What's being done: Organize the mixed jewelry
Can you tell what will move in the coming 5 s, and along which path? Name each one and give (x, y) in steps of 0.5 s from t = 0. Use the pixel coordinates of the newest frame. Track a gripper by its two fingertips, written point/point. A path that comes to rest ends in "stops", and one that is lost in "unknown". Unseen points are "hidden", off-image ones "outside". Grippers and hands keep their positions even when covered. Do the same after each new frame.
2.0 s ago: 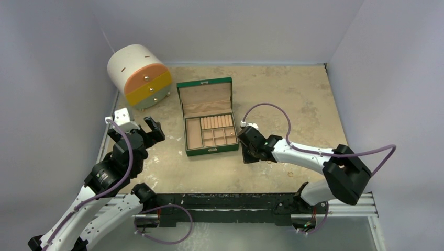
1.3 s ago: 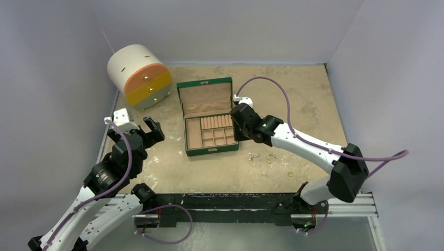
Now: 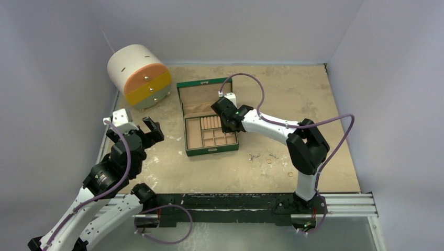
robot's left gripper: (134, 130)/(158, 122) (134, 130)/(157, 122) (134, 130)/(158, 122) (134, 130)/(158, 122) (135, 130)/(158, 122) (135, 130)/(159, 122) (135, 130)/(159, 122) (135, 130)/(159, 122) (135, 130)/(159, 122) (136, 130)/(159, 122) (148, 128)/(171, 123)
robot's right gripper: (228, 128)/(228, 128) (227, 128)/(229, 128) (230, 125)/(231, 125) (245, 134)/(248, 134) (262, 153)/(267, 154) (270, 161)/(274, 163) (271, 160)/(274, 161) (271, 162)/(273, 163) (271, 162)/(272, 163) (271, 162)/(271, 162) (264, 151)/(264, 151)

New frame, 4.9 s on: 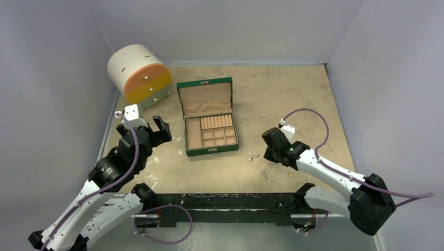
robot's left gripper: (144, 129)/(167, 124) (174, 130)/(192, 128) (200, 142)/(209, 142) (209, 145)/(214, 145) (213, 146)/(216, 146) (215, 146)/(215, 146) (215, 146)/(215, 146) (216, 150)/(216, 150) stops
robot's right gripper: (268, 155)/(268, 155) (246, 140)/(246, 140) (223, 142)/(223, 142) (219, 144)/(219, 144) (217, 143)/(217, 143) (217, 143)/(217, 143) (219, 145)/(223, 141) (217, 153)/(221, 147) (220, 149)/(223, 145) (219, 150)/(220, 146) (219, 149)/(219, 147)

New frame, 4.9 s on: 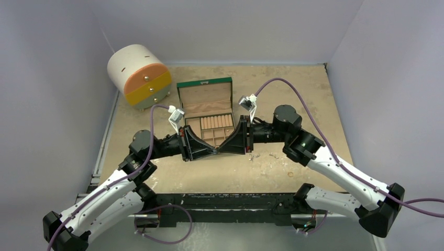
robot's left gripper: (217, 150)/(217, 150) (217, 150)/(217, 150) (213, 143)/(215, 146) (192, 136)/(202, 139) (168, 131)/(182, 132) (160, 129)/(174, 129) (158, 129)/(172, 128) stops
robot's right gripper: (219, 149)/(219, 147) (219, 148)/(219, 148) (220, 143)/(220, 143) (221, 122)/(221, 122) (224, 120)/(224, 120) (220, 123)/(220, 123) (219, 119)/(219, 119) (220, 121)/(220, 121) (219, 122)/(219, 122) (218, 122)/(221, 121) (223, 117)/(228, 117)

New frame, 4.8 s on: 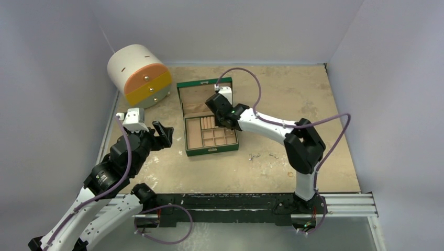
robot's right gripper: (219, 120)/(224, 119) (238, 118)/(243, 118) (267, 142)/(272, 143) (282, 164)/(287, 167) (284, 164)/(290, 168) (282, 162)/(292, 170) (284, 164)/(293, 173) (285, 165)/(290, 170) (282, 166)/(287, 171) (272, 161)/(275, 164) (248, 159)/(252, 160)

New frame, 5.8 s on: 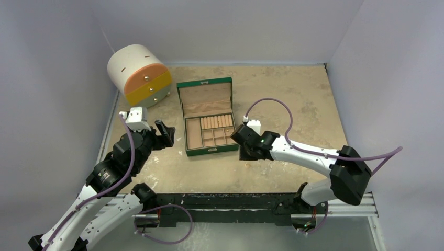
gold ring: (248, 165) (248, 165) (248, 165) (248, 165) (248, 165) hidden hidden (220, 143) (217, 143) stops
robot's left gripper: (156, 129)/(173, 127) (156, 129)/(173, 127) (156, 128)/(174, 127) (156, 128)/(174, 127) (156, 129)/(174, 127) (167, 131)/(183, 131) (195, 137)/(207, 139) (210, 142)/(216, 143) (214, 142)/(216, 143) stops
robot's right gripper: (242, 156)/(247, 156) (247, 160)/(252, 159) (246, 162)/(250, 161) (248, 163)/(250, 163) (250, 163)/(250, 163) (246, 156)/(246, 156) (232, 142)/(232, 142) (222, 140)/(222, 140) (217, 143)/(217, 143) (216, 141)/(216, 141) (217, 146)/(220, 144)

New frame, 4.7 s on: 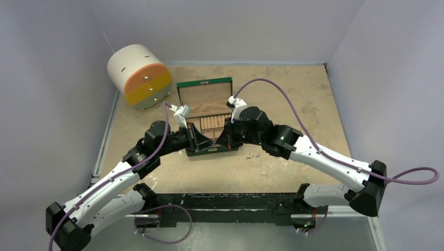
robot's left gripper: (215, 142)/(215, 142) (215, 142)/(216, 142) (219, 143)/(219, 143) (218, 144)/(218, 145) (219, 144)/(219, 145) (219, 145)/(219, 145) (219, 145)/(219, 145) (219, 145)/(219, 145) (211, 138)/(215, 142) (190, 132)/(202, 135) (174, 128)/(188, 130)
robot's right gripper: (217, 141)/(217, 141) (219, 149)/(224, 145) (221, 144)/(225, 140) (221, 148)/(222, 144) (220, 145)/(220, 143) (221, 146)/(221, 145) (221, 146)/(222, 145) (221, 145)/(221, 145) (222, 139)/(222, 139) (223, 125)/(223, 125) (222, 122)/(222, 122)

